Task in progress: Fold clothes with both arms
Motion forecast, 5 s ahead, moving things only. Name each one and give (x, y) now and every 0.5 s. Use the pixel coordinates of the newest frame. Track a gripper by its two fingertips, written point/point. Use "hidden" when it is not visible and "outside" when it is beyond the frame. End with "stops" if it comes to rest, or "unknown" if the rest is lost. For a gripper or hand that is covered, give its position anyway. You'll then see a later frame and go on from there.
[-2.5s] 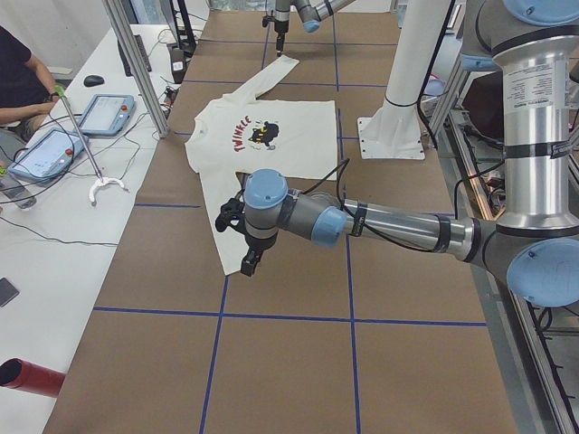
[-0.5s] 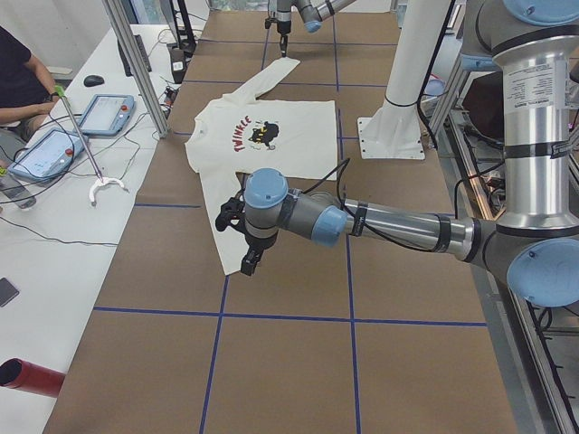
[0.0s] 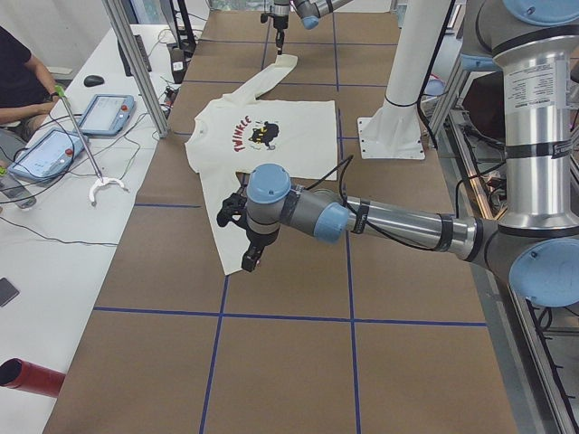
robot's left gripper: (251, 267)/(266, 241) (252, 265)/(267, 239) (251, 261)/(266, 236) (251, 264)/(266, 238) (249, 266)/(262, 239) (245, 267)/(250, 242) (233, 271)/(237, 250) (221, 274)/(224, 258) (223, 276)/(225, 263) (227, 275)/(229, 264) (230, 270)/(231, 266)
robot's right gripper: (280, 56)/(280, 56) (261, 54)/(262, 54) (253, 97)/(253, 97) (266, 150)/(266, 150) (267, 165)/(269, 159) (256, 140)/(262, 134) (251, 99)/(257, 94) (254, 88)/(260, 84) stops

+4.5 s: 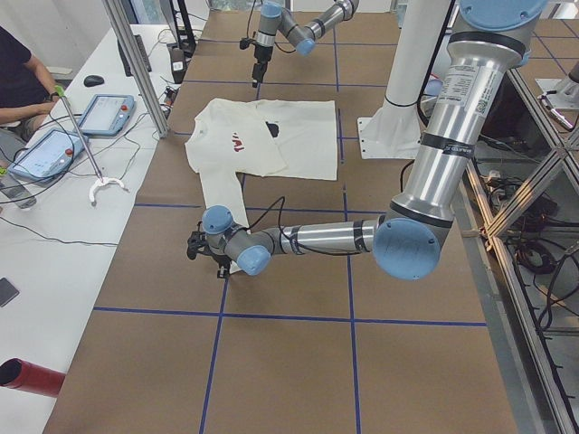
white long-sleeved shirt: (254, 151) (255, 150) (255, 149) (256, 145) (258, 142) (259, 140) stops
robot's left gripper: (227, 275)/(229, 264) (230, 269)/(231, 267) (236, 241)/(236, 240) (238, 170)/(238, 170) (258, 112)/(258, 111) (274, 92)/(274, 91) (280, 93)/(280, 92) (279, 90)/(279, 85) (279, 95)/(278, 84) (288, 104)/(288, 93) (289, 108)/(288, 96)
robot's right gripper: (255, 88)/(260, 84) (255, 88)/(260, 84) (254, 86)/(259, 82) (256, 69)/(259, 64) (261, 51)/(263, 46) (263, 48)/(265, 43) (264, 48)/(266, 43) (264, 48)/(267, 43) (273, 58)/(276, 54) (297, 88)/(304, 85) (320, 100)/(327, 96)

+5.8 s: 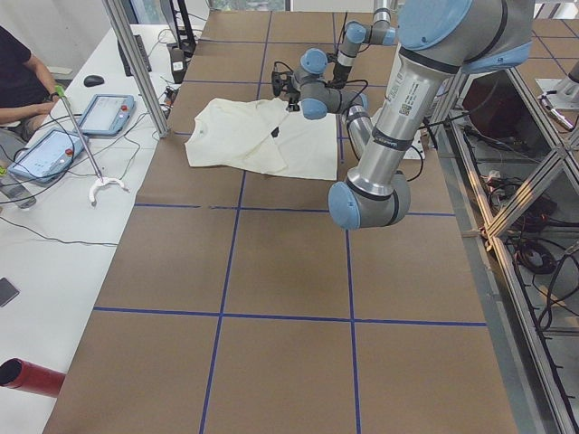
white long-sleeved shirt: (261, 137) (261, 137) (261, 137) (262, 137) (263, 136) (264, 135) (264, 135) (264, 135) (268, 134) (273, 133) (279, 132)
robot's left gripper: (287, 110)/(286, 98) (287, 110)/(286, 98) (288, 112)/(287, 100) (288, 114)/(287, 102) (298, 139)/(295, 128) (314, 164)/(309, 154) (333, 174)/(327, 165) (340, 177)/(335, 169) (339, 179)/(336, 173) (338, 171)/(338, 171) (347, 161)/(347, 161)
robot's right gripper: (327, 101)/(335, 98) (330, 103)/(336, 100) (332, 104)/(337, 101) (334, 103)/(334, 103) (334, 98)/(335, 98) (335, 93)/(335, 93) (336, 92)/(336, 92) (336, 92)/(336, 92) (336, 92)/(336, 92) (336, 92)/(336, 92) (345, 90)/(345, 90)

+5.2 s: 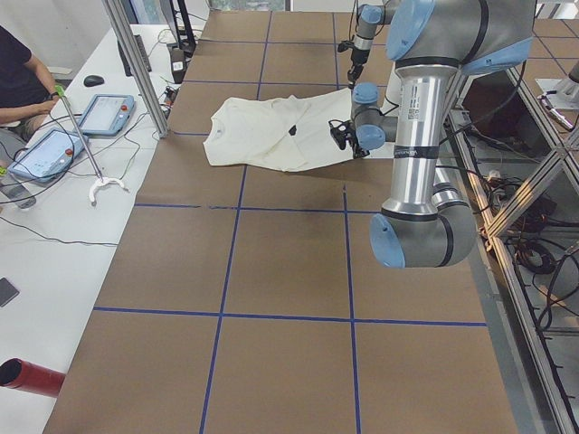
white long-sleeved shirt: (281, 131) (279, 132) (270, 133) (262, 133) (256, 132) stops
robot's left gripper: (355, 157)/(355, 157) (356, 141)/(356, 140) (306, 131)/(306, 131) (260, 138)/(259, 137) (234, 152)/(234, 152) (227, 158)/(227, 158) (225, 161)/(225, 158) (226, 160)/(225, 153) stops
robot's right gripper: (351, 90)/(351, 90) (343, 86)/(343, 86) (308, 80)/(308, 80) (269, 80)/(269, 80) (252, 87)/(252, 87) (247, 93)/(247, 92) (241, 90)/(243, 89) (258, 87)/(264, 85) (282, 93)/(292, 89) (286, 100)/(296, 96) (288, 102)/(292, 100)

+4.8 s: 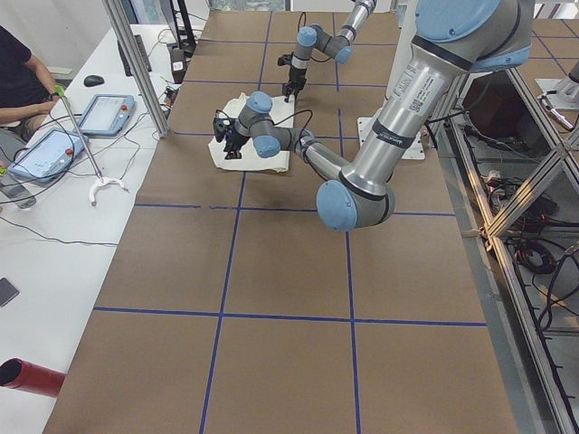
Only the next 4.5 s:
white long-sleeved shirt: (254, 133) (264, 129) (287, 120) (305, 114) (307, 114) (309, 114) (307, 115) (301, 118) (295, 122) (272, 128)
robot's left gripper: (227, 159)/(226, 152) (227, 159)/(226, 152) (231, 151)/(230, 144) (251, 137)/(250, 129) (281, 137)/(277, 127) (312, 147)/(306, 137) (312, 153)/(306, 143) (304, 151)/(303, 150) (263, 147)/(263, 146) (218, 135)/(218, 134)
robot's right gripper: (286, 102)/(295, 99) (290, 100)/(291, 100) (317, 91)/(317, 91) (356, 88)/(357, 87) (358, 88)/(362, 83) (308, 83)/(319, 78) (293, 80)/(304, 76) (292, 81)/(302, 77) (289, 81)/(300, 77) (286, 84)/(296, 81)

